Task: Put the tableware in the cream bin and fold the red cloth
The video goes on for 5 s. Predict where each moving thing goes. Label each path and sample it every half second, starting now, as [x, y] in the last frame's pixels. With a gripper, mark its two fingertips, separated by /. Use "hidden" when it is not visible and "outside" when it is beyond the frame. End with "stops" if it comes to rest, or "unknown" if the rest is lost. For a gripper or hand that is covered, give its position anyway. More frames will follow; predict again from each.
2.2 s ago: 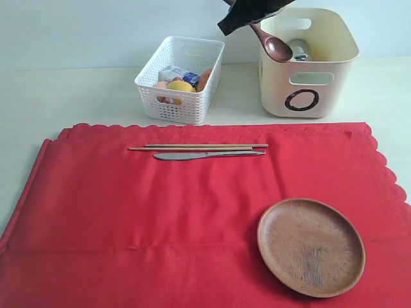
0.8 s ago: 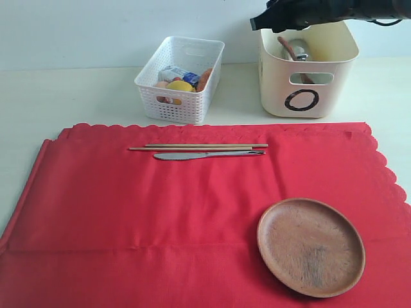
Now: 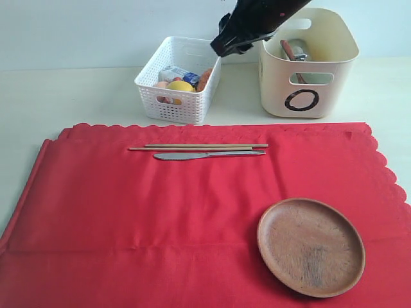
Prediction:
wooden chopstick: [206, 146] [206, 146] [206, 145] [206, 144] [207, 144] [210, 143] [214, 124] [224, 77] [278, 25] [310, 13] [295, 39]
wooden chopstick: [191, 149] [191, 149] [191, 148] [191, 147] [194, 146] [198, 143] [201, 125] [211, 75] [270, 19] [305, 8] [290, 31]
steel table knife: [209, 155] [209, 155] [209, 156] [209, 156] [210, 162] [211, 167] stops
robot's right gripper: [220, 48]/[240, 34] [192, 124]/[204, 106] [194, 147]/[205, 129] [196, 151]/[205, 135] [197, 148]/[200, 143] [202, 155]/[204, 150] [202, 135]/[204, 129] [207, 69]/[211, 63] outside outside [287, 2]/outside

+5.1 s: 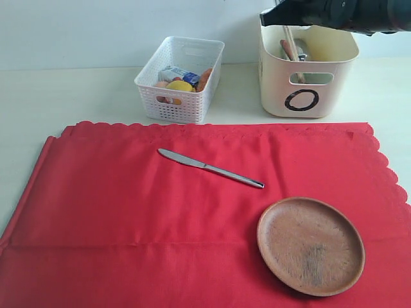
wooden chopstick: [292, 44] [308, 48] [313, 48] stops
wooden chopstick: [287, 36] [296, 49] stops
steel table knife: [211, 168] [211, 168] [211, 168] [211, 168] [211, 168] [211, 168] [211, 168] [202, 172] [199, 168] [204, 142] [244, 103]
robot's right gripper: [284, 6]/[297, 2] [278, 17]/[299, 10] outside [258, 44]/[277, 33] [206, 91]/[221, 76] [198, 143]/[210, 128] [208, 178]/[217, 163] [201, 178]/[203, 173] [201, 178]/[203, 173] [198, 139]/[199, 133] [266, 5]/[272, 2]

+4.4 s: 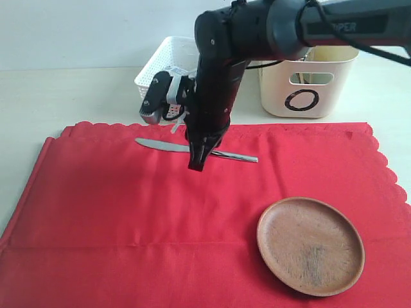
wooden spoon: [295, 64] [295, 64] [295, 64] [298, 63] [307, 64] stops
wooden chopstick: [313, 48] [313, 48] [313, 48] [309, 49] [298, 51] stops
wooden chopstick: [296, 49] [296, 49] [296, 49] [293, 50] [285, 53] stops
steel table knife: [196, 150] [236, 111] [276, 72] [302, 45] [287, 58] stops
robot's right gripper: [198, 156]/[200, 151] [251, 23]/[256, 19] [305, 10]/[310, 10] [302, 19]/[313, 19] [298, 24]/[316, 23] [308, 5]/[327, 4] [341, 3]/outside [373, 42]/[373, 42] [368, 122]/[368, 122] [350, 158]/[366, 151] [333, 186]/[349, 180]

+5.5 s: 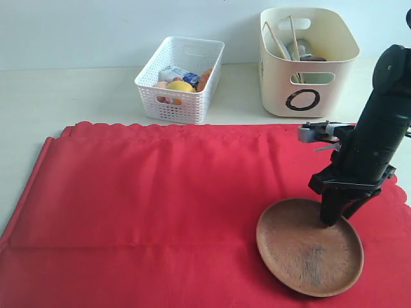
brown wooden plate: [310, 247] [299, 248] [295, 226] [268, 177] [266, 62] [306, 41] [320, 37] [311, 55] [308, 62] stops
robot's right gripper: [325, 225]/[340, 221] [326, 231]/[334, 229] [323, 196]/[326, 194] [300, 150]/[303, 150] [308, 57]/[311, 58] [337, 30]/[339, 32] [353, 42]/[358, 46] [350, 29]/[361, 39] outside outside [402, 76]/[404, 76]

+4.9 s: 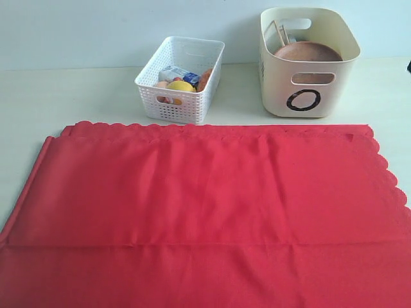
red scalloped cloth: [208, 218] [208, 218] [208, 218] [208, 218] [208, 218] [208, 218] [199, 216] [191, 216] [193, 214] [216, 211] [247, 212]
robot's left gripper: outside outside outside/[19, 143] [8, 197]/[57, 193] [19, 207]/[61, 206] [48, 207]/[51, 207] [18, 191]/[21, 191] [17, 189]/[19, 189] [54, 171]/[57, 171] [170, 168]/[172, 169] [237, 197]/[240, 199]
robot's right gripper: outside [360, 119]/[362, 118] [349, 133]/[351, 132] [349, 133]/[351, 132] [349, 133]/[351, 132] [348, 134]/[349, 134] [297, 176]/[297, 176] [278, 217]/[278, 217] [276, 216]/[276, 216] [275, 216]/[276, 216] [271, 217]/[271, 216]

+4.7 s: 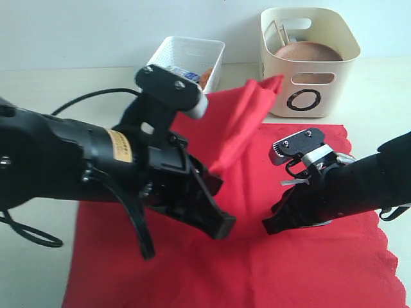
red scalloped cloth: [231, 210] [258, 213] [283, 204] [293, 209] [300, 217] [302, 218] [306, 217] [308, 217] [308, 217] [308, 217] [328, 215]
robot's left gripper: [219, 188]/[221, 190] [250, 178]/[252, 180] [304, 118]/[308, 119] [332, 134]/[335, 134] [331, 127]/[405, 139] [251, 158]/[252, 158] [272, 301]/[272, 302] [362, 288]/[363, 288] [317, 224]/[317, 225] [162, 77]/[162, 77] [33, 50]/[33, 50]
robot's right gripper: [275, 216]/[275, 216] [274, 211]/[274, 211] [395, 88]/[395, 88] outside outside outside outside outside [389, 77]/[389, 77] [301, 143]/[301, 143] [308, 180]/[308, 179]

